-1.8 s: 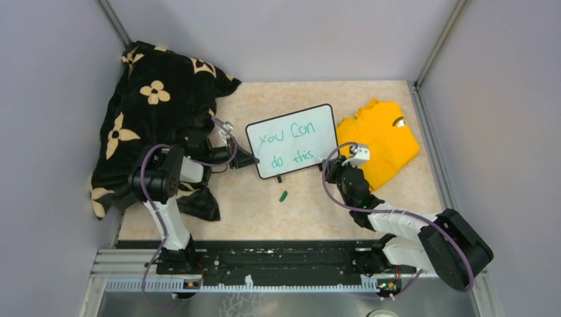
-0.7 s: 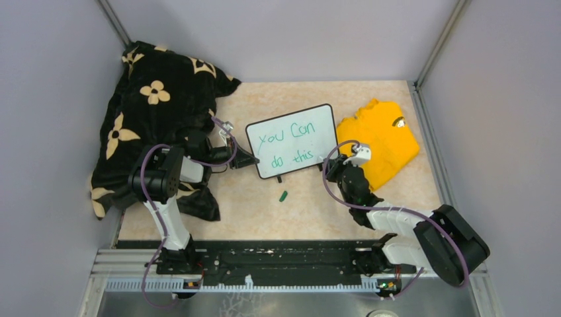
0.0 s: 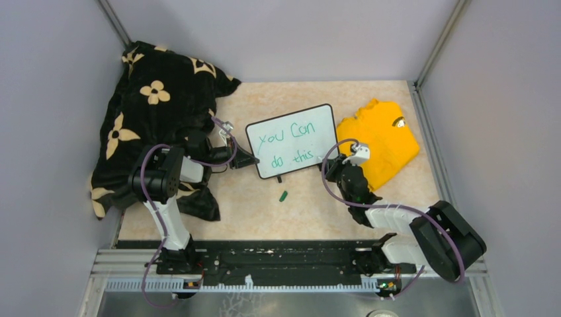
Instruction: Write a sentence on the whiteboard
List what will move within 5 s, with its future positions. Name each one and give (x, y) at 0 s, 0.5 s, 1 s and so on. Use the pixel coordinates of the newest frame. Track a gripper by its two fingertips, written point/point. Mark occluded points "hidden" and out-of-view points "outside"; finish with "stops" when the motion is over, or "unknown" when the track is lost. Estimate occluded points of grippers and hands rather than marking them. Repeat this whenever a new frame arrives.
white marker: (328, 162) (327, 162) (327, 162) (327, 161) (328, 161) (331, 161) (333, 163) (336, 166) (338, 170) (341, 171) (347, 170)
robot's left gripper: (259, 160)/(259, 160) (259, 160)/(259, 160) (259, 160)/(259, 161) (259, 160)/(259, 160) (259, 160)/(259, 160) (259, 160)/(259, 160) (259, 160)/(259, 161) (257, 161)/(259, 164) (229, 149)/(245, 150) (208, 155)/(227, 148) (236, 173)/(259, 179)
robot's right gripper: (326, 159)/(328, 159) (326, 159)/(328, 160) (326, 158)/(328, 159) (326, 158)/(328, 159) (326, 159)/(328, 159) (327, 159)/(329, 160) (329, 158)/(331, 158) (336, 163)/(338, 163) (339, 167)/(341, 167) (338, 162)/(340, 162) (346, 165)/(348, 165)

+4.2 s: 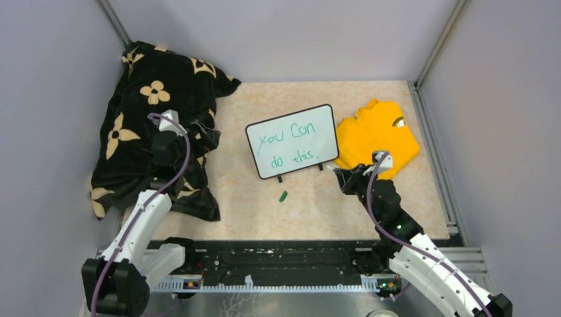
white marker: (338, 172) (344, 171) (349, 170) (354, 169) stops
green marker cap: (283, 196) (283, 196) (283, 196) (283, 196) hidden hidden hidden hidden (275, 207) stops
robot's left gripper: (199, 141)/(218, 132) (223, 164)/(244, 163) (243, 171)/(265, 180) (264, 190)/(282, 202) (273, 193)/(288, 204) (279, 195)/(288, 200) (282, 196)/(286, 198) (272, 204)/(273, 204) (263, 201)/(278, 205) (272, 199)/(282, 206) (272, 204)/(279, 210)
robot's right gripper: (337, 168)/(339, 169) (342, 164)/(344, 164) (349, 165)/(351, 165) (353, 166)/(355, 166) stops

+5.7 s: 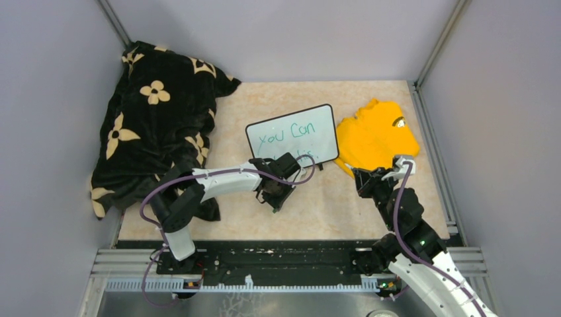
white marker: (356, 172) (356, 172) (346, 163) (329, 150) (300, 151) (285, 151) (283, 149) stops
green marker cap: (275, 208) hidden hidden (259, 123) (254, 120) (239, 119) (237, 116) (248, 115) (253, 117) stops
robot's left gripper: (277, 207)/(279, 209) (275, 205)/(276, 206) (266, 160)/(268, 161) (256, 117)/(257, 117) (255, 121)/(255, 120) (245, 115)/(243, 115) (238, 116)/(237, 116) (249, 113)/(248, 112) (255, 116)/(254, 116) stops
robot's right gripper: (356, 168)/(358, 168) (356, 168)/(358, 168) (356, 166)/(358, 167) (336, 140)/(338, 140) (299, 147)/(301, 145) (284, 149)/(287, 147) (283, 147)/(286, 146) stops

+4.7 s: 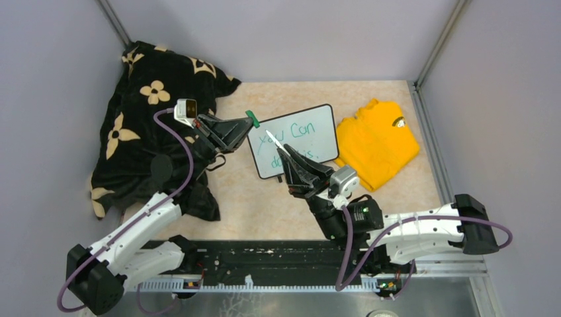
green marker cap: (252, 119) (255, 120) (257, 120) (258, 120) (257, 120) (258, 121) (258, 122) (261, 124) (263, 125) stops
robot's left gripper: (254, 118)/(253, 118) (255, 117)/(254, 117) (258, 119)/(257, 119) (259, 119)/(258, 119) (259, 119)/(258, 119) (259, 119)/(258, 119) (259, 120)/(258, 120) (261, 122)/(260, 122) (265, 125)/(264, 125) (268, 125)/(267, 125) (269, 124)/(269, 124)

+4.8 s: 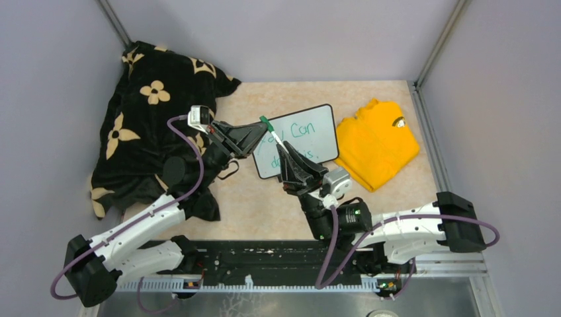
green marker cap: (266, 124) (268, 123) (271, 121) (273, 120) (274, 119) (276, 120) (279, 118) (271, 122) (268, 125) (267, 129) (266, 130)
robot's left gripper: (268, 124)/(267, 124) (271, 123)/(270, 123) (273, 122)/(272, 122) (275, 121)/(274, 120) (276, 121)/(275, 120) (279, 122)/(278, 122) (284, 121)/(283, 120) (283, 132)/(280, 132) (276, 133)/(269, 138) (269, 120)/(264, 124) (270, 123)/(267, 126)

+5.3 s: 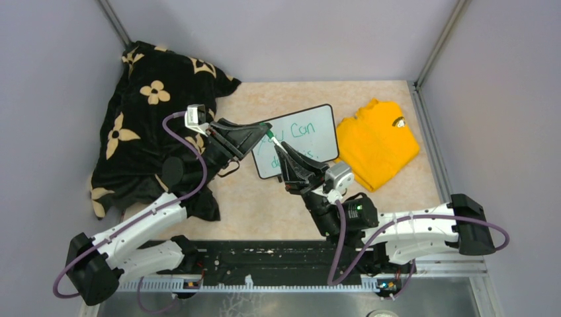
robot's left gripper: (270, 123)/(267, 125) (268, 124)/(268, 124) (272, 123)/(272, 123) (275, 121)/(275, 121) (277, 135)/(273, 137) (266, 124)/(261, 127) (270, 127)/(266, 129) (270, 127)/(269, 128) (276, 127)/(276, 127) (271, 129)/(271, 129) (278, 128)/(278, 128)

